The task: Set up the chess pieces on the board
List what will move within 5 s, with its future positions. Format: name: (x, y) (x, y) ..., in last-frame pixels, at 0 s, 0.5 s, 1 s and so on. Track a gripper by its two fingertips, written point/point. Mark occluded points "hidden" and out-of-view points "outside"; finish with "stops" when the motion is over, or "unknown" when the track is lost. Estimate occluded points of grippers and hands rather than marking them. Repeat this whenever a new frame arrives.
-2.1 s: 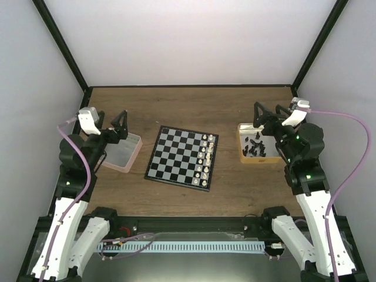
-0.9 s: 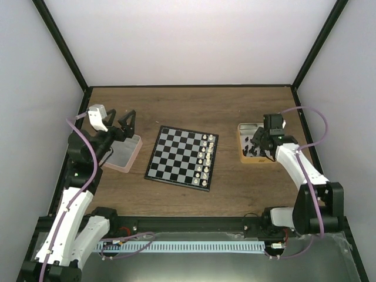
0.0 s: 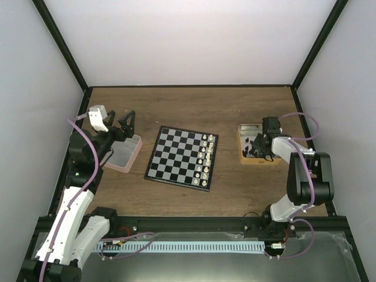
robot's left gripper: (115, 111)/(134, 112) (116, 111)/(135, 112) (113, 113)/(133, 112) (100, 115)/(121, 112) (96, 115)/(117, 112) stops
robot's right gripper: (262, 146)/(263, 147) (256, 130)/(258, 131) (194, 133)/(196, 133) (171, 153)/(174, 152) (169, 155)/(176, 152) (170, 158)/(176, 156) (168, 154)/(170, 153) (159, 151)/(161, 151) (156, 154)/(159, 153) (155, 154)/(159, 152) (151, 149)/(160, 146)

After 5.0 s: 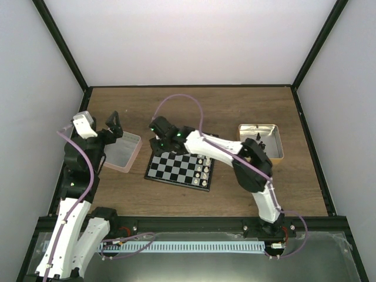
robot's right gripper: (152, 147)/(161, 143) (219, 118)/(230, 120) (265, 139)/(271, 142) (263, 142)/(267, 145) (264, 144)/(266, 145) (247, 130)/(249, 130) (178, 147)/(180, 147) (154, 165)/(155, 165) (154, 166)/(155, 165) (153, 165)/(155, 164) (150, 167)/(156, 164)

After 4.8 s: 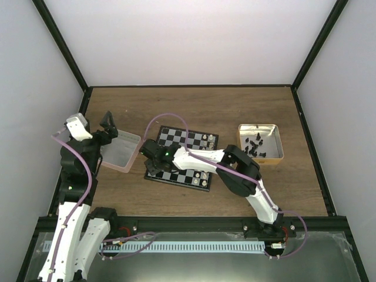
robot's right gripper: (152, 166)/(155, 164) (150, 161)/(159, 157) (219, 132)/(228, 134) (247, 137)/(251, 139) (246, 135)/(250, 137) (248, 136)/(250, 137) (249, 131)/(250, 131) (211, 134)/(212, 134) (168, 162)/(170, 161) (158, 168)/(159, 168) (157, 171)/(159, 170)

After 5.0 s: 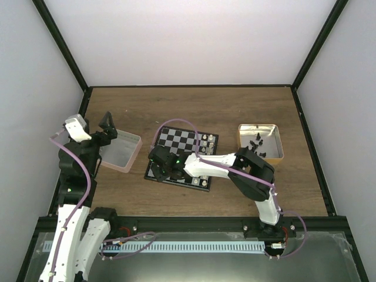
robot's right gripper: (157, 172)/(159, 170) (155, 165)/(161, 162) (219, 124)/(228, 125) (255, 130)/(266, 135) (263, 137)/(269, 141) (261, 142)/(266, 144) (264, 141)/(266, 142) (244, 132)/(246, 133) (181, 151)/(183, 150) (149, 172)/(151, 170) (150, 174)/(151, 173)

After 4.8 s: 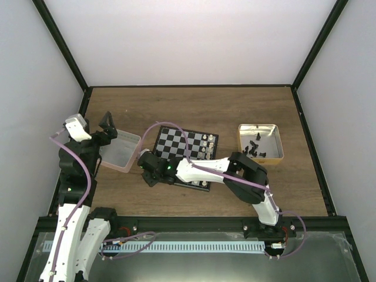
robot's left gripper: (88, 118)/(110, 112) (88, 118)/(110, 112) (88, 118)/(109, 112) (88, 118)/(109, 112) (89, 118)/(111, 112) (92, 118)/(113, 112) (92, 118)/(113, 112) (93, 118)/(114, 112) (97, 117)/(118, 112) (97, 117)/(118, 112) (112, 113)/(131, 113)
robot's right gripper: (148, 173)/(149, 172) (150, 174)/(152, 173) (150, 173)/(153, 171) (146, 166)/(152, 162) (196, 134)/(205, 134) (255, 132)/(265, 137) (257, 134)/(266, 139) (258, 135)/(262, 137) (258, 135)/(262, 137) (257, 136)/(260, 138) (248, 125)/(252, 127)

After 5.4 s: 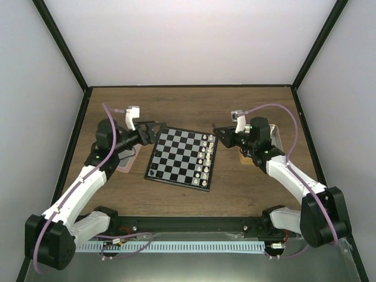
black bishop: (214, 127) (190, 147) (186, 147) (185, 147) (175, 143) hidden hidden hidden hidden (156, 159) (156, 159)
robot's left gripper: (155, 122)/(166, 124) (177, 138)/(182, 137) (185, 148)/(187, 147) (186, 147)/(186, 147) (171, 139)/(172, 139) (153, 149)/(153, 149) (154, 154)/(155, 154) (155, 156)/(156, 156) (151, 154)/(158, 153) (142, 134)/(154, 134) (144, 127)/(158, 129)
robot's right gripper: (214, 130)/(217, 130) (190, 151)/(191, 148) (188, 154)/(189, 151) (187, 153)/(188, 151) (189, 146)/(197, 140) (197, 146)/(207, 142) (197, 147)/(207, 144) (197, 148)/(207, 144) (203, 143)/(215, 141) (237, 127)/(250, 131) (247, 137)/(254, 140)

